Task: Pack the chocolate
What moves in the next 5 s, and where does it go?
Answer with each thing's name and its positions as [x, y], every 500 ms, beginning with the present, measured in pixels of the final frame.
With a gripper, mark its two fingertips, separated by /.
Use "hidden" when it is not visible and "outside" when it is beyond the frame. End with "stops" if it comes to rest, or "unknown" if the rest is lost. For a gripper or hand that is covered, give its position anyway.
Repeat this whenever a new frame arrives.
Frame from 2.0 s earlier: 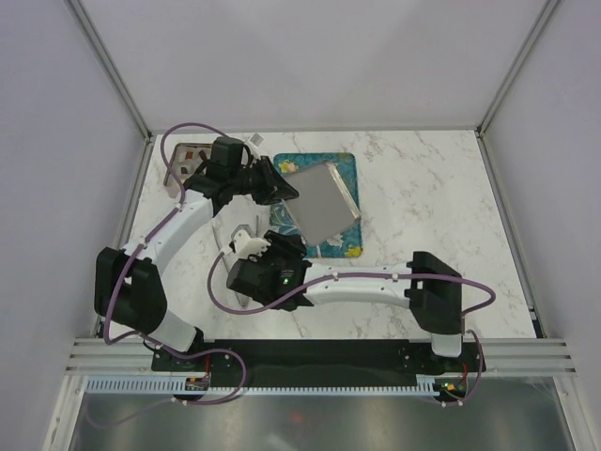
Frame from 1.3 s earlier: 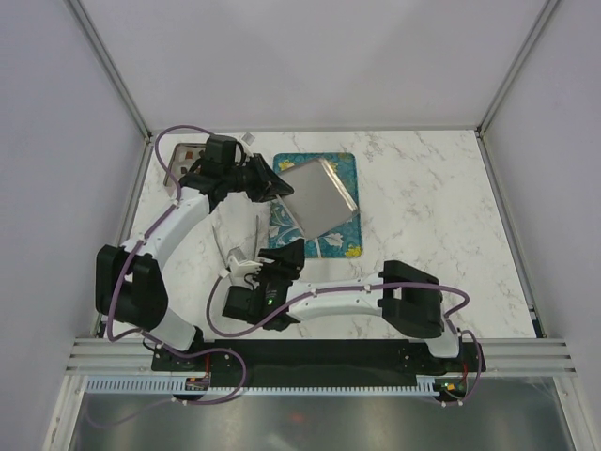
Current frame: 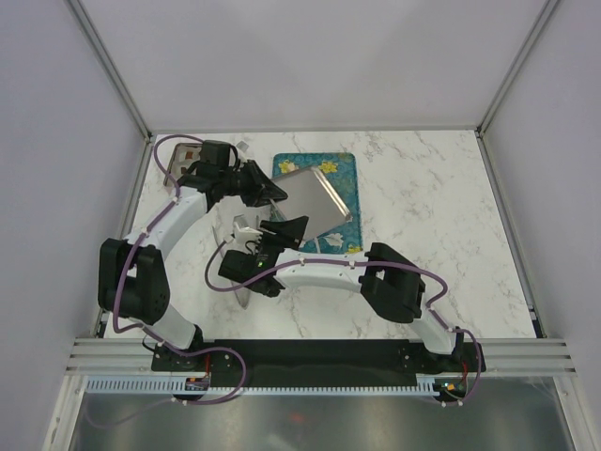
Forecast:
pink tin lid with rabbit picture: [312, 202] [304, 192] [303, 156] [301, 116] [264, 125] [258, 128] [256, 134] [247, 130] [239, 127] [226, 133] [233, 145]
robot's left gripper: [284, 197]/[286, 195] [279, 195]/[287, 184] [227, 141]/[235, 128] [219, 158]/[226, 147] [228, 147]/[231, 139] [231, 143]/[231, 139] [232, 142]/[232, 141] [234, 146]/[234, 144] [178, 133]/[184, 121] [160, 153]/[167, 144] [155, 165]/[162, 160]
robot's right gripper: [304, 224]/[307, 215] [301, 216]/[302, 214] [285, 208]/[288, 205] [316, 122]/[319, 122] [284, 130]/[285, 131] [280, 136]/[280, 137] [279, 149]/[281, 152] [284, 160]/[285, 162] [263, 147]/[263, 148] [236, 150]/[237, 152] [254, 154]/[255, 156]

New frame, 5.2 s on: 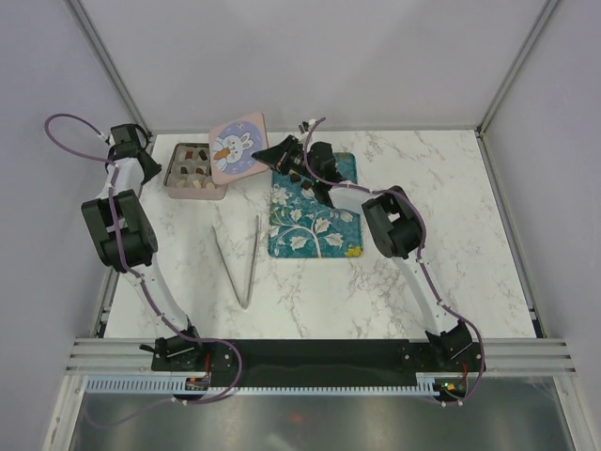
pink tin lid with rabbit picture: [239, 148] [237, 139] [216, 148] [212, 155] [214, 155] [216, 154] [217, 156] stops
pink tin box of chocolates: [197, 172] [201, 172] [211, 174] stops
robot's left gripper: [150, 177]/[156, 173] [162, 179]/[166, 176] [177, 191]/[180, 188] [170, 185]/[178, 177] [179, 176]/[187, 166] [187, 171]/[193, 161] [189, 173]/[196, 162] [189, 176]/[196, 164] [184, 176]/[193, 164] [185, 174]/[192, 162] [190, 165]/[191, 163]
robot's right gripper: [254, 156]/[255, 158] [252, 150]/[253, 151] [232, 156]/[233, 158] [226, 163]/[227, 165] [229, 164]/[229, 166] [231, 161]/[231, 163] [233, 163]/[233, 165] [233, 165]/[233, 167] stops

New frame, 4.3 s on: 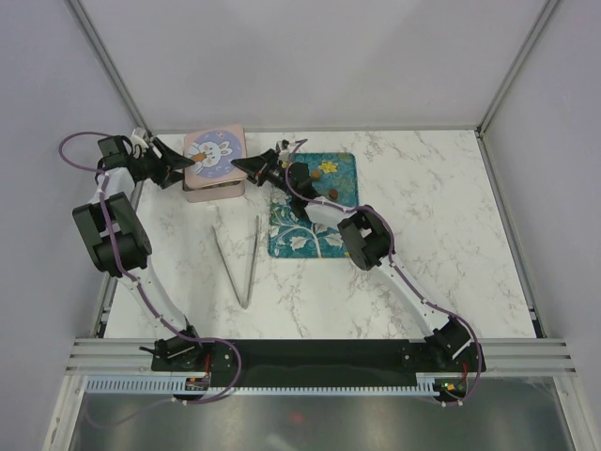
pink tin lid with rabbit picture: [215, 156] [216, 159] [217, 161] [216, 160] [215, 160] [215, 160] [214, 161] [212, 164] stops
robot's left gripper: [185, 175]/[193, 163] [190, 165]/[191, 162] [192, 170]/[193, 167] [190, 168]/[191, 165] [189, 168]/[190, 166] [189, 169]/[189, 167] [188, 170]/[189, 167] [186, 170]/[187, 168] [183, 178]/[187, 169] [179, 181]/[185, 169] [167, 179]/[178, 168]
robot's right gripper: [232, 164]/[232, 166] [232, 161]/[232, 164] [234, 169]/[237, 175] [237, 167]/[240, 173] [238, 167]/[241, 172] [237, 167]/[242, 172] [238, 166]/[243, 171] [241, 170]/[247, 174] [240, 170]/[244, 173] stops

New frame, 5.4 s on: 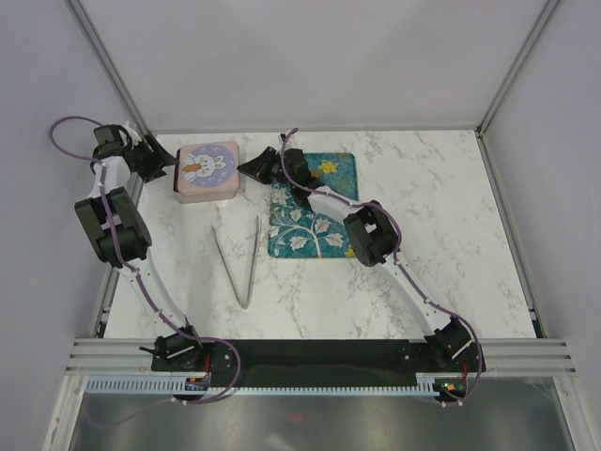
pink tin box of chocolates: [207, 175] [208, 175] [217, 174] stops
robot's left gripper: [166, 173]/[178, 162] [177, 178]/[188, 168] [188, 178]/[199, 169] [190, 177]/[198, 170] [188, 172]/[197, 166] [186, 170]/[194, 164] [187, 168]/[194, 163] [188, 167]/[192, 164] [184, 170]/[193, 163] [183, 168]/[195, 159] [203, 157]/[214, 149]
robot's right gripper: [239, 169]/[241, 171] [237, 168]/[239, 170] [239, 167]/[241, 168] [239, 166]/[242, 168] [242, 167]/[246, 169] stops

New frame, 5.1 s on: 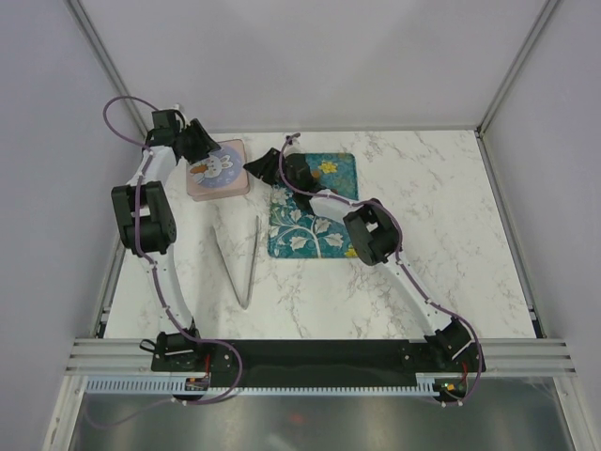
robot's left gripper: [209, 154]/[219, 147] [211, 141]/[220, 133] [213, 141]/[222, 134] [218, 141]/[226, 135] [233, 142]/[233, 142] [237, 141]/[237, 141] [215, 149]/[215, 149] [191, 166]/[191, 166] [197, 158]/[203, 154] [230, 165]/[252, 165] [236, 197]/[256, 202]
robot's right gripper: [246, 167]/[253, 170] [251, 172]/[261, 174] [245, 166]/[254, 168] [243, 166]/[247, 167] [243, 167]/[246, 168] [243, 168]/[246, 169] [244, 169]/[246, 171] [244, 171]/[246, 172] [252, 164]/[272, 171] [307, 168]/[335, 169] [353, 201]/[386, 202]

